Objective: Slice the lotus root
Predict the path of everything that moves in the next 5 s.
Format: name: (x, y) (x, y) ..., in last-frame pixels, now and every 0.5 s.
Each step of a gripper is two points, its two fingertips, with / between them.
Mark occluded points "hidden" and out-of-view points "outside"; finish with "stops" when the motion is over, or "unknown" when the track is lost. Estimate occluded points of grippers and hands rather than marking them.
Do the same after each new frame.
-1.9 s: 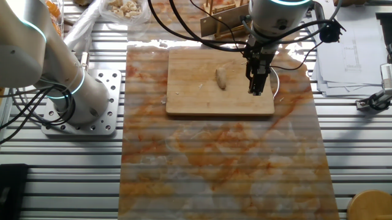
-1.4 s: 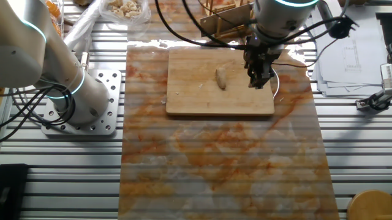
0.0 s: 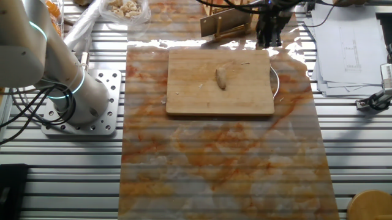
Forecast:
gripper: (257, 48)/(257, 48) (258, 48)/(258, 48) (258, 46)/(258, 46) (257, 19)/(257, 19) (250, 7)/(250, 7) (243, 7)/(248, 15) (244, 8)/(248, 14) (245, 9)/(248, 13) (242, 6)/(246, 11) (237, 5)/(243, 13) (233, 12)/(239, 20)

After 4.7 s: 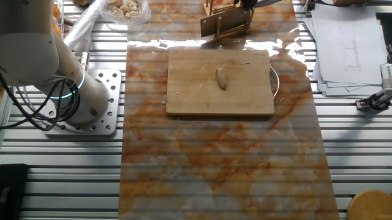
steel cleaver: (236, 16) (236, 16) (236, 16) (236, 16) (235, 16) (235, 16) (235, 15) (235, 15) (235, 12) (236, 8) (239, 5)
gripper: (235, 8)/(242, 15) (231, 13)/(237, 20) (230, 19)/(236, 26) (231, 24)/(233, 28) (230, 24)/(233, 28) (232, 23)/(232, 24) (232, 23)/(233, 24) (232, 23)/(233, 24) (232, 23)/(233, 24) (234, 21)/(234, 21) (240, 10)/(240, 10)

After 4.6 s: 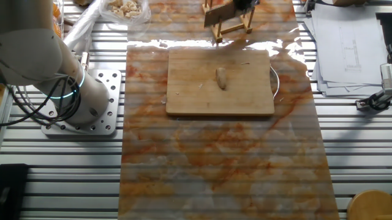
steel cleaver: (236, 7) (239, 4) (243, 3) (247, 7) (249, 9) (249, 9) (249, 12) (245, 25) (237, 40) (235, 45) (233, 51)
gripper: (235, 17)/(236, 18) (240, 9)/(240, 10) (240, 9)/(240, 9) (245, 18)/(245, 18) (245, 18)/(245, 19) (246, 17)/(246, 18) (246, 18)/(246, 18) (239, 36)/(240, 36) (231, 60)/(231, 60) stops

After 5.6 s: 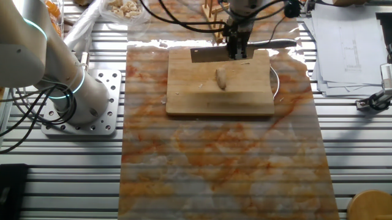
steel cleaver: (233, 52) (234, 52) (234, 53) (232, 55) (230, 59) stops
gripper: (232, 58)/(232, 58) (233, 58)/(233, 58) (231, 58)/(231, 59) (230, 62)/(230, 62) (228, 66)/(228, 66) stops

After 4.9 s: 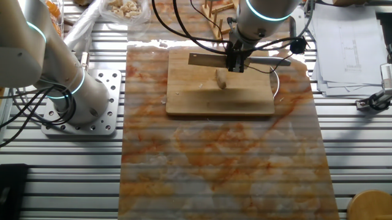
steel cleaver: (230, 61) (230, 61) (230, 61) (226, 59) (223, 58) (220, 58) (219, 61) (218, 62) (217, 64) stops
gripper: (227, 66)/(227, 66) (228, 66)/(228, 66) (227, 66)/(227, 66) (224, 60)/(224, 61) (220, 62)/(220, 62) (218, 65)/(218, 65) (216, 67)/(216, 67) (216, 68)/(216, 68) stops

